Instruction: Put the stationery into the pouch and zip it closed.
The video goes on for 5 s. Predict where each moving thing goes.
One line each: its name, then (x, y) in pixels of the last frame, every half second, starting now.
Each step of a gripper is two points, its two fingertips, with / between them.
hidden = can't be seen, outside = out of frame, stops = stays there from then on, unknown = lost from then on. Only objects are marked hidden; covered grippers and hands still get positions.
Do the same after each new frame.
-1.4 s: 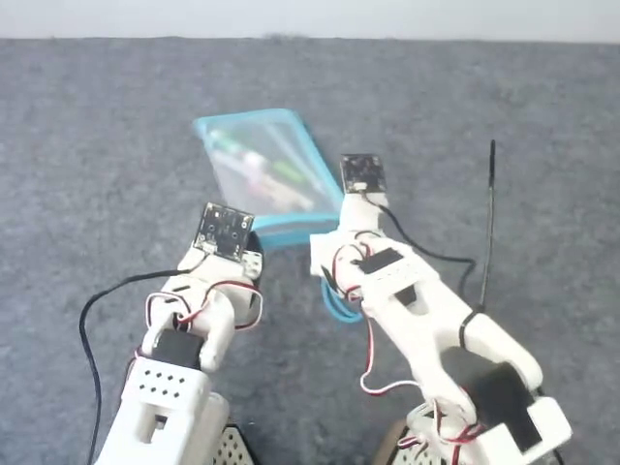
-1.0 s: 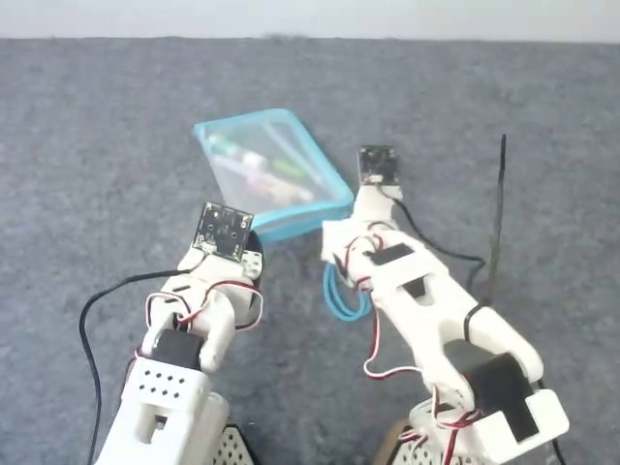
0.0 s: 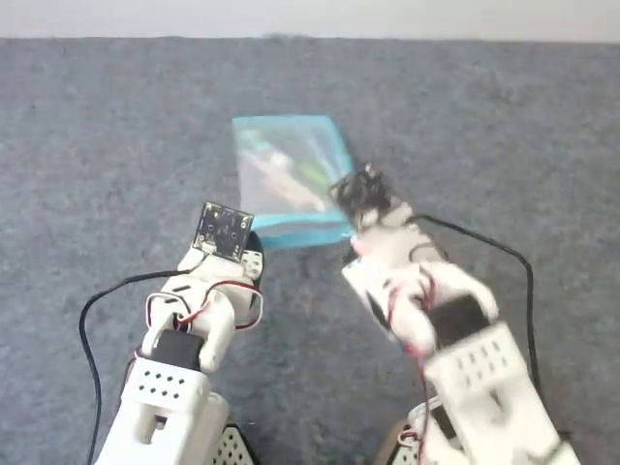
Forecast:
clear mesh pouch with blue zipper: (294, 183) (318, 198) (343, 213) (360, 225) (363, 232) (358, 225) (346, 212) (344, 213) (342, 214) stops
left gripper: (245, 229)/(251, 231) (251, 233)/(257, 235) (258, 238)/(264, 240) (262, 241)/(267, 243) (262, 241)/(267, 243) (277, 252)/(283, 255) (264, 243)/(270, 245) (262, 242)/(268, 244) (259, 241)/(265, 243) stops
right gripper: (358, 243)/(365, 239) (336, 254)/(342, 250) (313, 266)/(319, 261) (304, 278)/(310, 273) (316, 293)/(322, 287) (314, 296)/(320, 291) (307, 290)/(314, 284) (311, 284)/(331, 266) (314, 277)/(347, 248) (318, 271)/(364, 230) (314, 261)/(353, 230)

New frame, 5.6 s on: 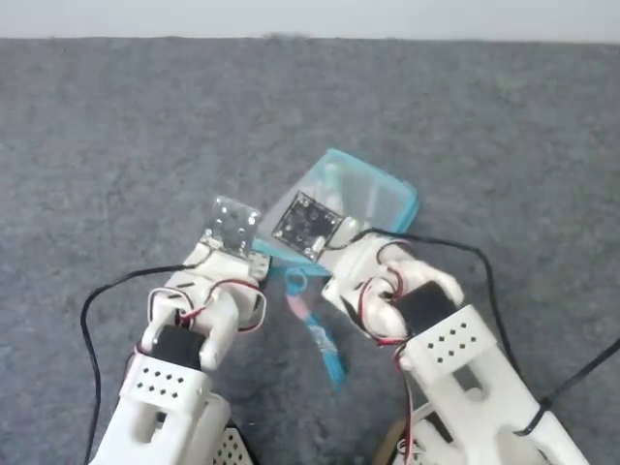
clear mesh pouch with blue zipper: (337, 213) (339, 191) (341, 184) (334, 200) (335, 205) (337, 209) (345, 207) (355, 202) (365, 200) (372, 202) (379, 203)
left gripper: (251, 234)/(265, 238) (205, 210)/(254, 215) (253, 226)/(295, 242) (274, 231)/(312, 252) (276, 230)/(287, 233) (242, 216)/(251, 218) (218, 208)/(227, 210) (212, 204)/(222, 207) (212, 205)/(231, 208) (208, 205)/(241, 210) (203, 205)/(252, 212)
right gripper: (334, 236)/(342, 230) (345, 205)/(353, 200) (341, 180)/(349, 175) (326, 199)/(334, 193) (331, 206)/(339, 201) (335, 212)/(343, 206) (345, 212)/(353, 206) (364, 207)/(372, 201) (375, 207)/(383, 201) (378, 212)/(386, 207) (380, 218)/(389, 213)

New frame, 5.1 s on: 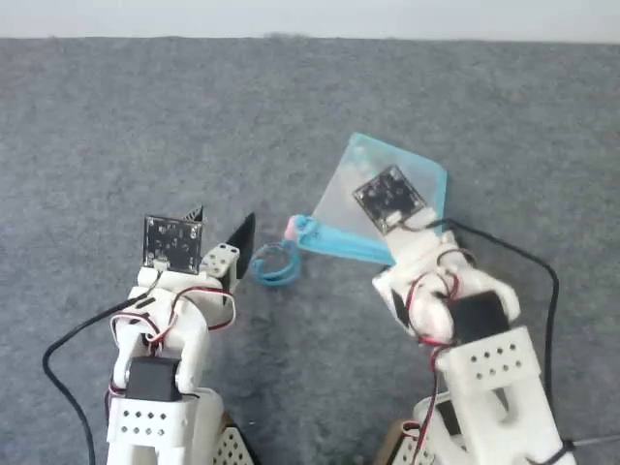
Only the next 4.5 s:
clear mesh pouch with blue zipper: (381, 203) (382, 219) (383, 234) stops
left gripper: (202, 205)/(254, 212) (204, 203)/(255, 210) (205, 201)/(256, 207) (203, 193)/(254, 198) (204, 196)/(256, 201) (207, 219)/(257, 225) (209, 252)/(258, 259) (211, 284)/(259, 293) (211, 291)/(260, 299) (211, 291)/(260, 299)
right gripper: (381, 219)/(389, 214) (392, 239)/(434, 222) (403, 259)/(479, 231) (418, 245)/(491, 225) (428, 264)/(490, 252) (438, 288)/(488, 280) (450, 299)/(491, 293) (463, 310)/(494, 307) stops

